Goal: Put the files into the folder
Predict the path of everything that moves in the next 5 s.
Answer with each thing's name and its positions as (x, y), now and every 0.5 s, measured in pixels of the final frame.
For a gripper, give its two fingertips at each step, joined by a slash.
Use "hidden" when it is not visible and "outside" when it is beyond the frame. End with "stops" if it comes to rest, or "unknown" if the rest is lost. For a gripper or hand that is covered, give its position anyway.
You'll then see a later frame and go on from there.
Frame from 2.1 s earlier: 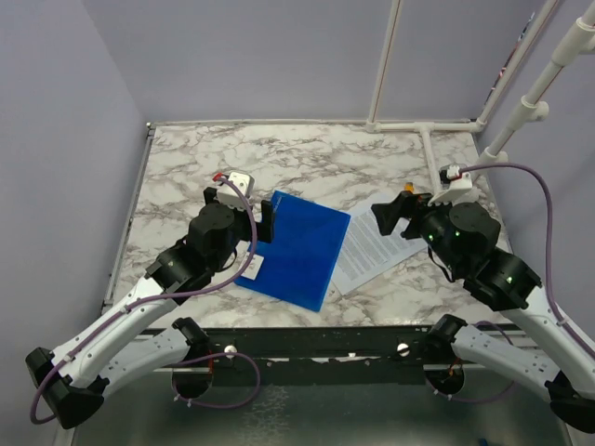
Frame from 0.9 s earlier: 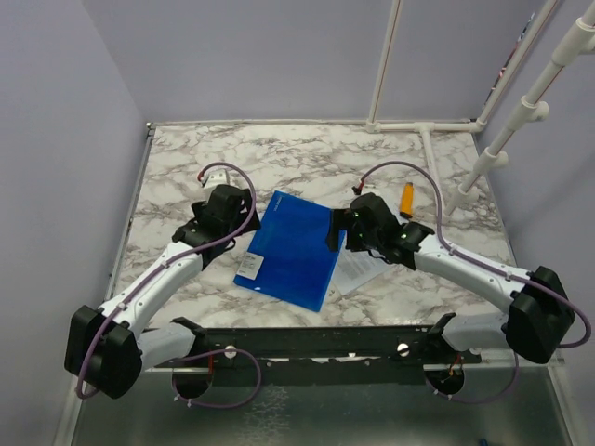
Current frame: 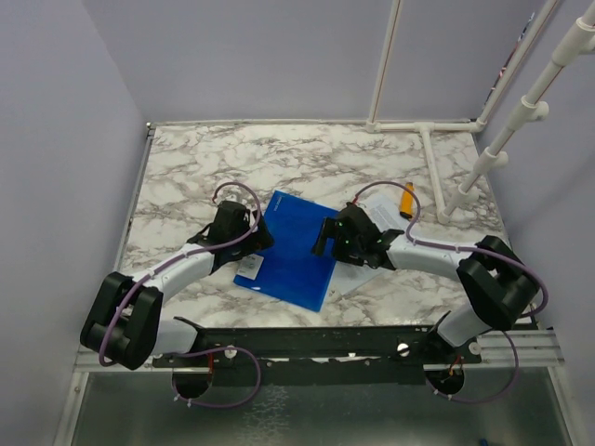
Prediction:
blue folder: (294, 250) (295, 252) (308, 260) (318, 262) (319, 262) (318, 261) (317, 255) (316, 245) stops
printed paper sheets: (366, 242) (368, 242) (376, 244) (378, 245) (378, 245) (378, 245) (378, 240) (377, 232) stops
robot's left gripper: (245, 249)/(272, 239) (252, 257)/(278, 249) (267, 270)/(293, 264) (273, 268)/(298, 262) (262, 268)/(289, 262) (266, 274)/(293, 268) (270, 267)/(295, 259) (272, 257)/(297, 249) (258, 262)/(282, 253) (265, 264)/(278, 259) (269, 265)/(273, 263)
robot's right gripper: (312, 252)/(338, 259) (312, 251)/(338, 259) (325, 258)/(353, 264) (331, 252)/(360, 255) (343, 266)/(372, 271) (337, 264)/(365, 271) (330, 247)/(356, 256) (334, 234)/(360, 244) (338, 234)/(364, 241) (338, 242)/(364, 248) (336, 243)/(361, 249)

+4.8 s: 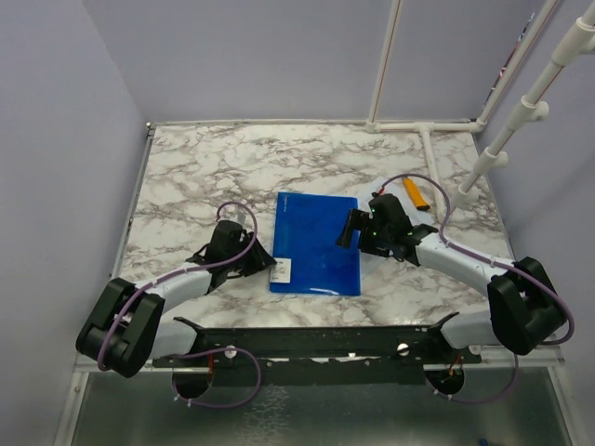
robot's right gripper: (337, 243)/(363, 249) (332, 244)/(357, 251) (332, 249)/(355, 257) (332, 248)/(354, 256) (333, 250)/(355, 258) (333, 250)/(354, 259) (334, 250)/(354, 259) (335, 248)/(355, 259) (337, 248)/(357, 259) (335, 250)/(351, 259) (343, 268)/(343, 268)

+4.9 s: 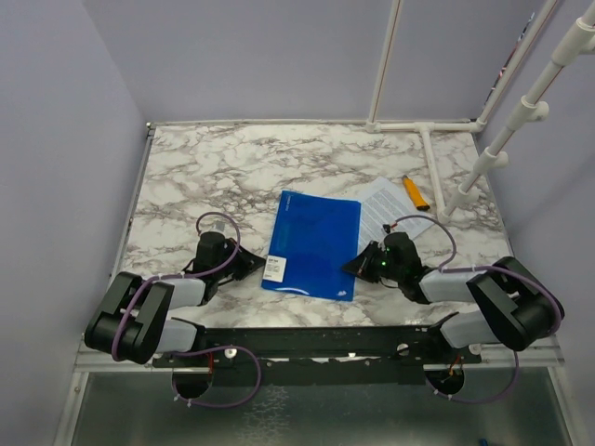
blue folder: (314, 244) (314, 243) (319, 239) (315, 239) (303, 248) (299, 253) (298, 255) (302, 256) (316, 238) stops
robot's left gripper: (263, 262)/(263, 262) (260, 263)/(262, 261) (246, 260)/(268, 246) (248, 219)/(274, 211) (252, 202)/(278, 195) (257, 200)/(280, 192) (267, 201)/(271, 200) (269, 200)/(269, 200) (273, 184)/(273, 184) (260, 186)/(260, 186) (247, 200)/(247, 200)
robot's right gripper: (343, 268)/(343, 268) (343, 262)/(343, 262) (342, 244)/(342, 244) (332, 231)/(332, 231) (309, 239)/(309, 239) (291, 242)/(291, 242) (280, 246)/(280, 246) (267, 251)/(285, 237) (298, 244)/(332, 229) (311, 248)/(344, 241) (300, 255)/(331, 250)

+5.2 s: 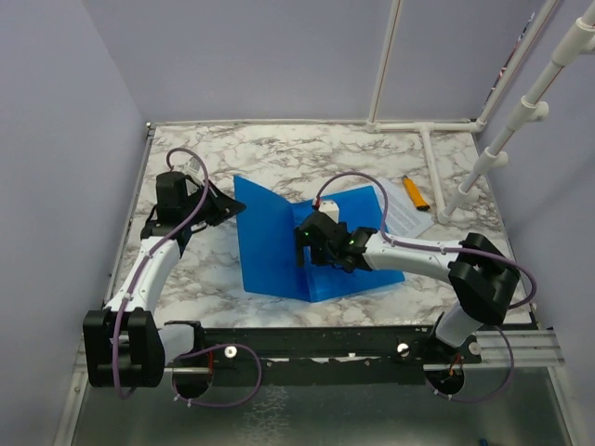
blue folder: (311, 242) (311, 251) (309, 254) (307, 257) (307, 257) (304, 254) (301, 254) (299, 254) (303, 253) (306, 257) (306, 257)
robot's left gripper: (245, 205)/(245, 205) (237, 220)/(237, 220) (229, 228)/(231, 227) (204, 232)/(221, 222) (230, 246)/(249, 239) (236, 267)/(254, 259) (239, 260)/(255, 253) stops
robot's right gripper: (298, 258)/(328, 254) (296, 262)/(326, 259) (297, 257)/(327, 254) (295, 257)/(325, 250) (293, 256)/(323, 250) (289, 247)/(318, 241) (285, 231)/(313, 225) (283, 218)/(310, 212) (292, 239)/(321, 232) (293, 267)/(323, 259) (298, 294)/(329, 286)

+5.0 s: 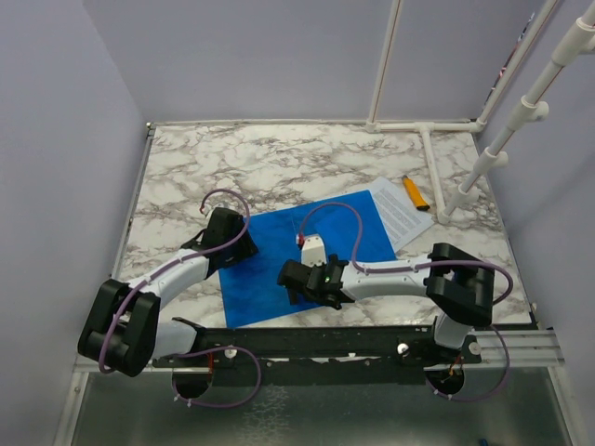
blue folder: (306, 257) (306, 257) (306, 256) (305, 256) (303, 256) (300, 254) (295, 250) (293, 247) (301, 249) (308, 251) (311, 253)
robot's left gripper: (241, 257)/(257, 249) (240, 258)/(256, 250) (238, 258)/(257, 250) (236, 239)/(261, 230) (233, 240)/(260, 235) (232, 240)/(260, 235) (231, 237)/(259, 232) (234, 241)/(262, 236) (245, 261)/(275, 257) (250, 273)/(281, 271) (245, 286)/(277, 285)
robot's right gripper: (298, 294)/(329, 286) (307, 304)/(338, 296) (314, 281)/(345, 274) (303, 250)/(330, 244) (303, 252)/(322, 247) (306, 247)/(312, 245) (294, 238)/(300, 236) (305, 241)/(311, 240) (315, 243)/(320, 241) stops

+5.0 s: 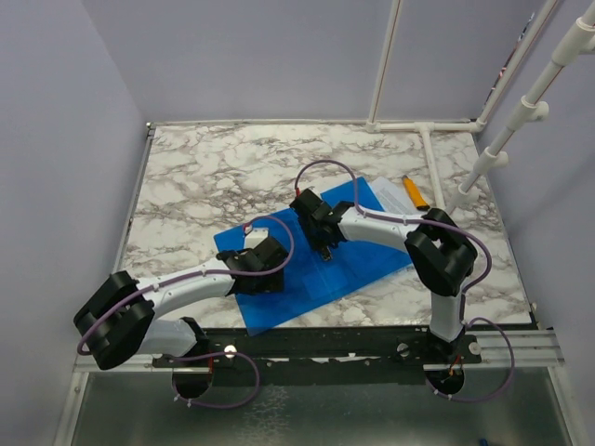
robot's right gripper: (315, 245)/(325, 240) (313, 242)/(325, 237) (319, 253)/(324, 251) (323, 256)/(326, 255) (324, 258)/(326, 257) (325, 258)/(325, 258) (327, 258)/(327, 258) (331, 254)/(331, 254) (326, 242)/(326, 242) (329, 228)/(330, 228) (344, 244)/(344, 244)

